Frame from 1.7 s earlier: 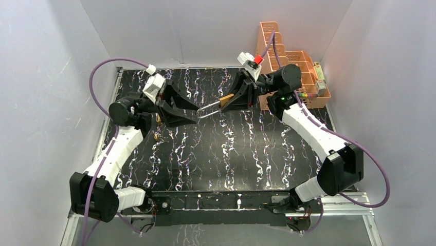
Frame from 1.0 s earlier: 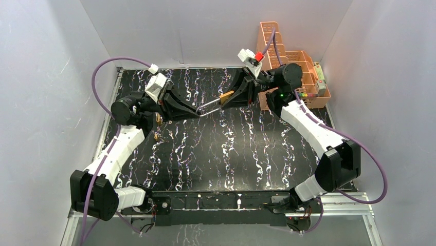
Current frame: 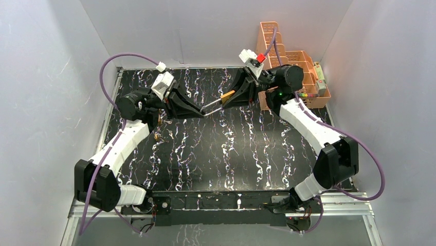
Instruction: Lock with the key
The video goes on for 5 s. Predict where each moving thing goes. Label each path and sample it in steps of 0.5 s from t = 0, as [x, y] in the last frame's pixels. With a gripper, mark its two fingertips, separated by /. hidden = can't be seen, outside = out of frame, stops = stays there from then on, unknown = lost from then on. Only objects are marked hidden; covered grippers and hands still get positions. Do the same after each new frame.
brass long-shackle padlock: [221, 103] [219, 100] [218, 95] [216, 91] [212, 89] [210, 88] [209, 87] [209, 86] [212, 85] [212, 105] [216, 101]
robot's left gripper: [206, 113]/[206, 115] [206, 112]/[206, 113] [208, 106]/[208, 108] [205, 104]/[204, 106] [200, 100]/[200, 101] [197, 96]/[196, 98] [195, 94]/[195, 95] [198, 92]/[197, 93] [201, 91]/[201, 92] [191, 71]/[189, 87] [198, 89]/[194, 108]
robot's right gripper: [221, 106]/[219, 104] [218, 105]/[216, 102] [213, 97]/[212, 94] [209, 96]/[208, 93] [205, 95]/[204, 92] [203, 96]/[202, 92] [201, 94]/[200, 90] [200, 93]/[199, 90] [204, 92]/[203, 89] [212, 114]/[210, 111] [221, 103]/[219, 101]

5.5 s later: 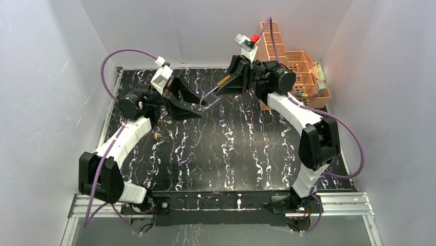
brass long-shackle padlock: [219, 88] [219, 87] [219, 85] [217, 83] [217, 80] [217, 77] [216, 75] [216, 81] [216, 85] [220, 89] [216, 93]
robot's left gripper: [207, 104]/[203, 115] [207, 103]/[204, 114] [206, 105]/[205, 107] [205, 102]/[204, 103] [205, 94]/[205, 96] [207, 91]/[206, 93] [208, 87]/[207, 89] [203, 97]/[203, 98] [201, 84]/[201, 87] [192, 74]/[194, 85] [194, 78]/[195, 93]
robot's right gripper: [216, 92]/[214, 89] [216, 89]/[214, 87] [215, 89]/[214, 87] [211, 88]/[209, 86] [209, 84]/[208, 82] [208, 81]/[206, 80] [207, 78]/[205, 77] [209, 90]/[208, 88] [210, 88]/[211, 84] [211, 97]/[211, 93] [211, 96]/[211, 92]

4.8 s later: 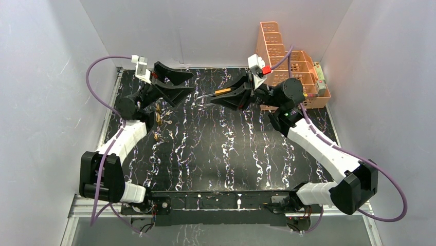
brass long-shackle padlock: [217, 96] [214, 89] [214, 87] [217, 82] [219, 77] [213, 69] [213, 74] [213, 80] [196, 71] [178, 60] [162, 63]
small metal keys: hidden hidden hidden hidden hidden [230, 72] [229, 79] [229, 86] [232, 91] [233, 94] [203, 86]
robot's left gripper: [193, 73]/[194, 87] [195, 81]/[195, 96] [204, 84]/[202, 95] [205, 84]/[204, 93] [205, 86]/[205, 87] [203, 77]/[203, 78] [198, 68]/[198, 69] [199, 75]/[199, 76] [199, 77]/[199, 78] [193, 74]/[193, 75] [160, 47]/[161, 47]
robot's right gripper: [210, 98]/[210, 95] [213, 92]/[213, 88] [206, 91]/[206, 88] [207, 89]/[207, 86] [211, 83]/[211, 80] [224, 88]/[224, 75] [240, 97]/[242, 81] [230, 93]/[232, 82] [224, 87]/[224, 87] [234, 91]/[234, 91] [225, 87]/[225, 87]

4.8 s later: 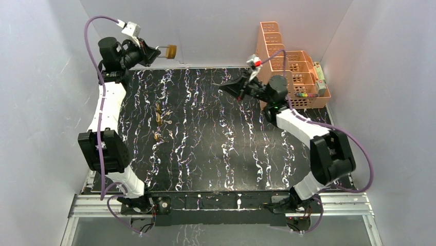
brass long-shackle padlock: [167, 52] [153, 81] [155, 92] [157, 95] stops
small metal keys: [217, 85] [182, 87] [166, 92] [167, 94] [168, 98] [177, 99] stops
robot's left gripper: [158, 50]/[159, 51] [150, 79]/[151, 79] [152, 88]/[153, 88] [153, 91]/[155, 91] [150, 88]/[158, 89] [141, 60]/[160, 61] [150, 59]/[168, 60] [148, 61]/[167, 68] [153, 67]/[171, 76] [152, 66]/[171, 75] [151, 64]/[170, 72]
robot's right gripper: [219, 86]/[219, 86] [182, 88]/[182, 88] [167, 91]/[167, 91] [169, 95]/[169, 95] [167, 99]/[173, 94] [176, 103]/[187, 94] [210, 76]/[228, 71] [236, 99]/[255, 95] [243, 98]/[264, 92] [247, 93]/[269, 88] [247, 89]/[269, 86]

